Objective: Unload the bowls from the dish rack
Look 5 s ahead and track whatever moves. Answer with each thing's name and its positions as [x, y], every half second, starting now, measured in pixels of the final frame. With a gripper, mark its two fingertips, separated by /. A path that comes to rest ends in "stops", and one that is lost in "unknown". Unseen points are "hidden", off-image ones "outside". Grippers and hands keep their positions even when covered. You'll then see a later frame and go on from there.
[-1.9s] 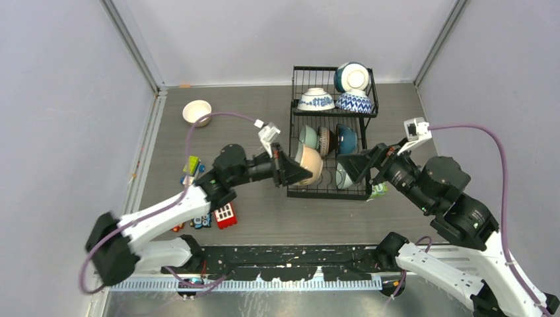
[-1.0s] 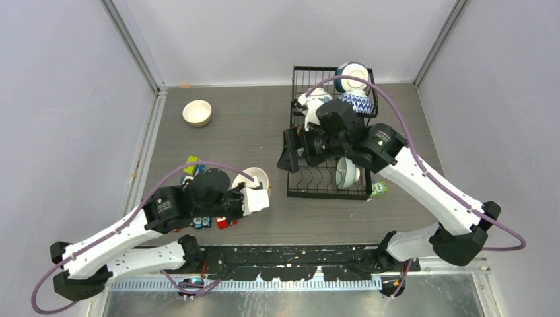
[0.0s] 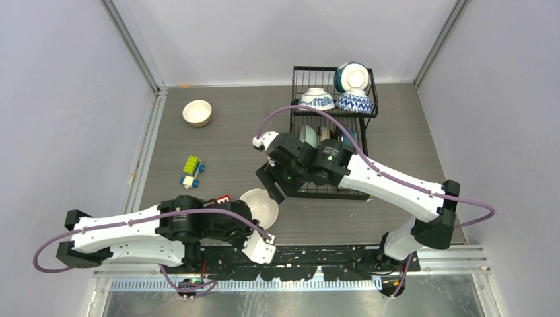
beige bowl: [258, 208] [256, 208] [255, 208] [255, 207] [256, 206] [265, 204] [282, 188] [282, 187] [278, 183] [272, 179] [267, 177]
robot's left gripper: [253, 228]/[252, 230] [251, 227]/[250, 230] [249, 227]/[248, 229] [249, 225]/[248, 227] [251, 219]/[247, 228] [258, 196]/[251, 228] [253, 186]/[258, 220] [249, 176]/[275, 193] [243, 182]/[270, 176] [240, 185]/[266, 177] [243, 181]/[252, 178]
robot's right gripper: [272, 196]/[288, 181] [265, 201]/[278, 190] [265, 201]/[273, 194] [265, 200]/[269, 197] [266, 198]/[269, 196] [273, 195]/[275, 193] [296, 182]/[299, 180] [295, 181]/[299, 180] [291, 180]/[295, 179] [282, 173]/[286, 173] [280, 176]/[284, 176]

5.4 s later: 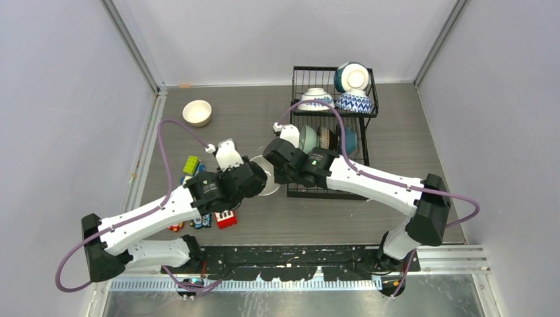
beige bowl: [263, 175] [262, 174] [262, 173] [260, 174] [259, 175] [258, 175] [241, 161] [216, 137] [194, 116] [187, 102] [193, 106]
robot's left gripper: [245, 182]/[256, 178] [246, 182]/[251, 179] [246, 180]/[250, 179] [243, 181]/[250, 178] [243, 181]/[245, 180] [242, 182]/[243, 181] [225, 172]/[227, 172] [202, 151]/[203, 149] [192, 128]/[193, 126] [180, 116]/[181, 114] [185, 120]/[186, 118]
robot's right gripper: [277, 174]/[280, 174] [275, 173]/[278, 173] [275, 173]/[278, 173] [274, 174]/[277, 174] [273, 174]/[276, 173] [258, 173]/[282, 170] [273, 168]/[300, 160] [293, 190]/[315, 176] [298, 196]/[318, 182] stops

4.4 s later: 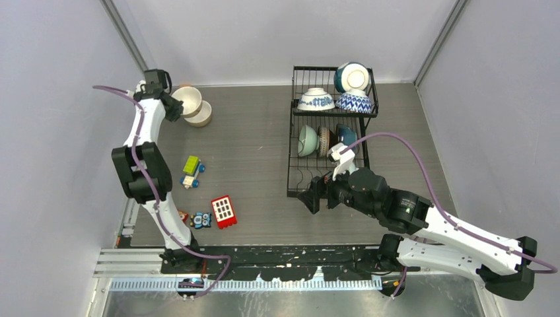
beige bowl: [186, 102] [192, 106] [194, 107] stops
robot's left gripper: [179, 116]/[180, 114] [184, 120]/[185, 118] [186, 118]/[187, 117] [188, 120]/[189, 118] [188, 119]/[190, 115] [186, 117]/[192, 110] [182, 115]/[189, 107] [184, 120]/[189, 114] stops

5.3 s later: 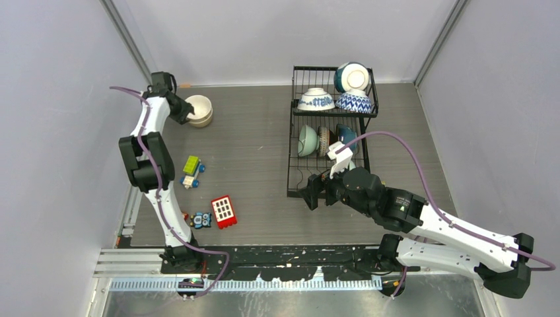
robot's left gripper: [189, 120]/[193, 114] [184, 113]/[188, 106] [183, 118]/[193, 104] [222, 147]/[243, 143] [221, 173]/[247, 173] [218, 176]/[245, 175] [232, 176]/[258, 181] [253, 184]/[277, 187] [295, 180]/[315, 182] [319, 179]/[337, 182] [324, 175]/[342, 179]
robot's right gripper: [300, 190]/[322, 177] [300, 189]/[322, 175] [298, 186]/[321, 171] [288, 172]/[312, 162] [288, 156]/[316, 152] [320, 154]/[350, 154] [329, 152]/[359, 152] [342, 166]/[368, 173] [349, 163]/[375, 173] [360, 162]/[385, 173] [361, 162]/[386, 173]

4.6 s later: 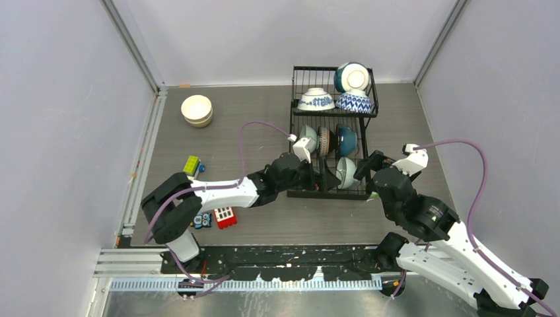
robot's left gripper: [322, 177]/[339, 180] [326, 174]/[344, 178] [338, 175]/[354, 180] [344, 174]/[356, 177] [347, 177]/[354, 179] [351, 176]/[353, 177] [351, 176]/[352, 177] [348, 176]/[350, 177] stops
robot's right gripper: [360, 162]/[385, 173] [362, 162]/[387, 173] [365, 165]/[390, 176] [369, 169]/[393, 180] stops

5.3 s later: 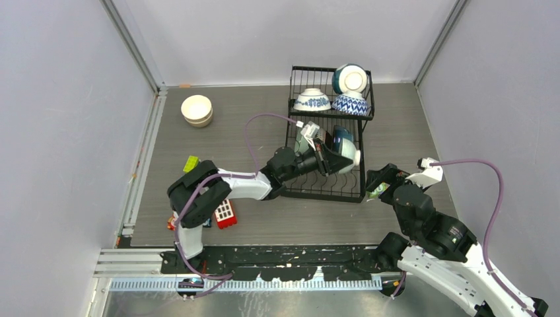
pale green bowl: [349, 156] [334, 161] [306, 176] [275, 180] [253, 182] [251, 183] [250, 188] [252, 199] stops
robot's left gripper: [351, 160]/[352, 160] [338, 168]/[338, 169] [310, 190]/[310, 192] [276, 197]/[277, 199] [259, 200]/[260, 202] [252, 200]/[253, 202] [251, 208]/[251, 210] [248, 219]/[248, 221] [249, 218]/[248, 220] [249, 218]/[248, 220] [250, 213]/[248, 220]
robot's right gripper: [369, 171]/[393, 181] [364, 166]/[390, 174] [349, 156]/[376, 160] [324, 158]/[350, 156] [306, 165]/[329, 159] [294, 159]/[318, 152] [274, 174]/[297, 162] [265, 190]/[285, 175] [261, 198]/[275, 188] [264, 196]/[271, 191] [265, 193]/[266, 193]

